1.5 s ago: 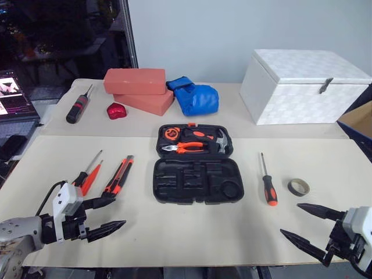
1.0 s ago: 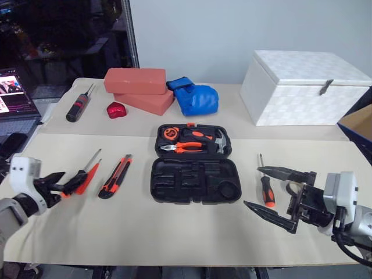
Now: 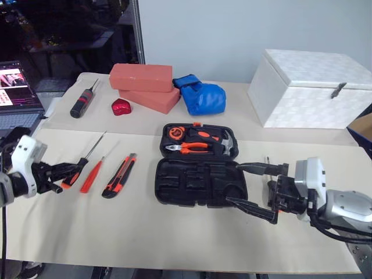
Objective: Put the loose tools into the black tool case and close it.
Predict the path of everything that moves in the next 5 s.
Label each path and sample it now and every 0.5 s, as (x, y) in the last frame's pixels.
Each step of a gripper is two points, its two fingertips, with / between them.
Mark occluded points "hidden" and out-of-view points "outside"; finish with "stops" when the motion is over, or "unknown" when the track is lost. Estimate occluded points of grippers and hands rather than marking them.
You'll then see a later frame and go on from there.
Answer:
black and orange screwdriver: (83, 162) (120, 162) (158, 163) (187, 162) (187, 164) (188, 164) (188, 164) (191, 164) (189, 164) stops
black and orange screwdriver: (273, 187) (272, 185) (270, 184) (269, 183) (270, 184) (269, 184) (269, 184) (273, 185) (277, 166) (223, 159) (212, 170)
left gripper: (77, 165)/(83, 168) (115, 164)/(120, 167) (154, 162)/(157, 166) (185, 160)/(187, 164) (193, 153)/(194, 157) (187, 162)/(189, 165) (191, 158)/(193, 164) (189, 168)/(193, 190) (180, 165)/(188, 192) (155, 176)/(161, 204) (146, 177)/(154, 205)
right gripper: (236, 166)/(226, 198) (253, 173)/(240, 203) (271, 179)/(254, 208) (285, 184)/(265, 211) (282, 179)/(261, 202) (284, 180)/(262, 201) (296, 178)/(275, 194) (283, 184)/(274, 192) (283, 167)/(278, 171) (231, 157)/(229, 161) (220, 166)/(220, 173)

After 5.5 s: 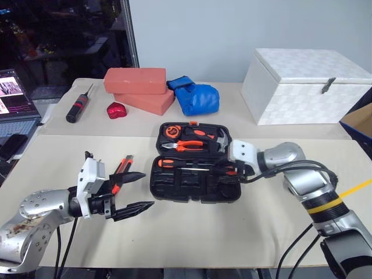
black and orange screwdriver: (210, 170) (210, 167) (202, 170) (205, 171) (206, 172) (205, 173) (203, 173) (203, 174) (204, 174) stops
slim orange tester screwdriver: (89, 177) (89, 177) (89, 177) (90, 177) (90, 177) (90, 178) (88, 178) (88, 178) (90, 178) (93, 174) (102, 167)
left gripper: (146, 174)/(155, 202) (148, 172)/(156, 199) (147, 174)/(155, 201) (147, 174)/(155, 201) (146, 174)/(155, 201) (144, 174)/(155, 198) (129, 175)/(143, 196) (132, 178)/(144, 203) (99, 170)/(119, 181) (86, 168)/(103, 171) (99, 167)/(103, 170)
right gripper: (217, 166)/(219, 180) (213, 164)/(212, 170) (206, 167)/(206, 172) (216, 163)/(216, 170) (217, 159)/(217, 161) (212, 166)/(211, 169) (202, 168)/(201, 171) (194, 168)/(193, 171) (196, 164)/(195, 169) (211, 164)/(207, 185) (225, 162)/(217, 192)

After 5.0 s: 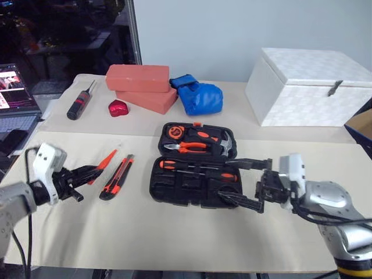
black tool case: (196, 166) (198, 166) (199, 167) (200, 168) (200, 168) (199, 168) (200, 168) stops
black and orange screwdriver: (188, 166) (189, 166) (190, 167) (191, 168) (190, 168) (189, 168) (191, 168) stops
black and orange screwdriver: (207, 175) (208, 175) (209, 175) (210, 176) (210, 176) (209, 175) (210, 175) stops
slim orange tester screwdriver: (102, 167) (178, 171) (182, 176) (183, 180) (183, 180) (181, 180) (183, 180) stops
orange and black utility knife: (117, 178) (119, 177) (120, 177) (120, 177) (120, 177) (120, 177) (129, 174) (152, 167) (175, 183) (183, 188) (190, 194)
left gripper: (99, 167)/(103, 170) (169, 169)/(171, 174) (175, 171)/(176, 180) (176, 173)/(178, 184) (169, 166)/(173, 176) (155, 155)/(161, 161) (134, 157)/(143, 165) (145, 163)/(150, 175) (167, 176)/(170, 190) (173, 177)/(176, 186) (180, 178)/(182, 183)
right gripper: (225, 162)/(217, 192) (259, 169)/(248, 201) (260, 173)/(248, 204) (260, 174)/(248, 205) (258, 173)/(246, 204) (255, 171)/(243, 202) (253, 172)/(243, 204) (259, 176)/(249, 208) (267, 183)/(259, 217) (270, 184)/(263, 218) (273, 185)/(266, 219)

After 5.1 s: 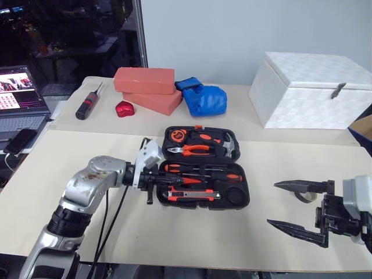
black tool case: (202, 169) (203, 169) (203, 169) (203, 169) (203, 169) (204, 169) (203, 169) (202, 169) (201, 169) (198, 170) (199, 158)
orange and black utility knife: (191, 195) (192, 196) (192, 196) (192, 196) (192, 196) (193, 196) (192, 197) (191, 197) (189, 197) (186, 198) (186, 190)
roll of black tape: (306, 194) (307, 194) (306, 194) (305, 193) (286, 193) (242, 194) (239, 195) (237, 197) (235, 198) (231, 201) (231, 193)
left gripper: (181, 178)/(183, 182) (189, 176)/(189, 186) (203, 169)/(201, 189) (213, 168)/(212, 196) (204, 172)/(205, 199) (189, 178)/(194, 205) (183, 164)/(186, 184) (175, 147)/(177, 158) (168, 134)/(168, 137) (165, 138)/(165, 141) (163, 128)/(162, 133)
right gripper: (274, 185)/(267, 220) (287, 184)/(273, 210) (302, 185)/(283, 201) (307, 187)/(293, 197) (290, 188)/(278, 197) (248, 190)/(237, 201) (242, 176)/(234, 185) (235, 158)/(231, 163) (230, 143)/(230, 146) (234, 142)/(234, 145) (240, 134)/(241, 138)

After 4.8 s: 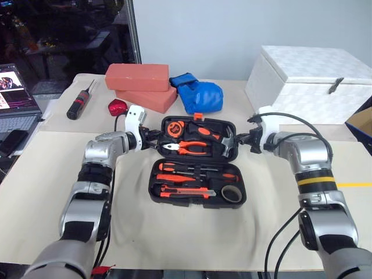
black tool case: (198, 163) (201, 152) (193, 183) (195, 183) (190, 152) (190, 150) (189, 150) (188, 150) (185, 149) (177, 148) (176, 149)
black and orange screwdriver: (188, 169) (191, 162) hidden hidden hidden hidden hidden hidden hidden hidden hidden
left gripper: (163, 133)/(162, 137) (162, 122)/(163, 126) (112, 169)/(116, 178) (141, 181)/(142, 184) (165, 174)/(166, 177) (171, 163)/(171, 166) (173, 159)/(173, 161) (175, 160)/(175, 162) (176, 160)/(176, 162) (174, 160)/(174, 163) (174, 163)/(174, 165)
right gripper: (236, 137)/(237, 140) (246, 131)/(246, 134) (267, 190)/(262, 202) (228, 227)/(227, 230) (219, 163)/(218, 166) (208, 176)/(206, 179) (202, 174)/(200, 177) (200, 170)/(198, 172) (202, 166)/(201, 168) (199, 156)/(198, 158) (193, 152)/(191, 154)

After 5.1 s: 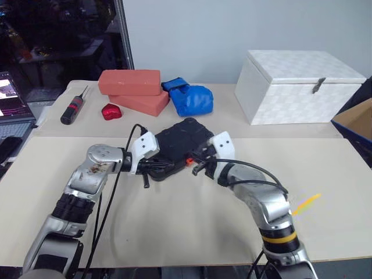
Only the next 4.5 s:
black tool case: (176, 149) (174, 149) (174, 149) (168, 147) (164, 146) (171, 146) stops
left gripper: (174, 163)/(174, 166) (172, 163)/(172, 165) (172, 163)/(172, 165) (175, 168)/(175, 171) (178, 164)/(178, 167) (166, 155)/(166, 158) (164, 152)/(164, 155) (166, 155)/(166, 157) (170, 159)/(170, 162) (173, 164)/(173, 167)
right gripper: (191, 151)/(190, 153) (200, 166)/(199, 168) (194, 160)/(192, 163) (184, 153)/(183, 155) (178, 146)/(177, 148) (195, 152)/(194, 154) (191, 158)/(190, 160) (187, 158)/(186, 160) (188, 146)/(187, 149) (196, 142)/(195, 144)

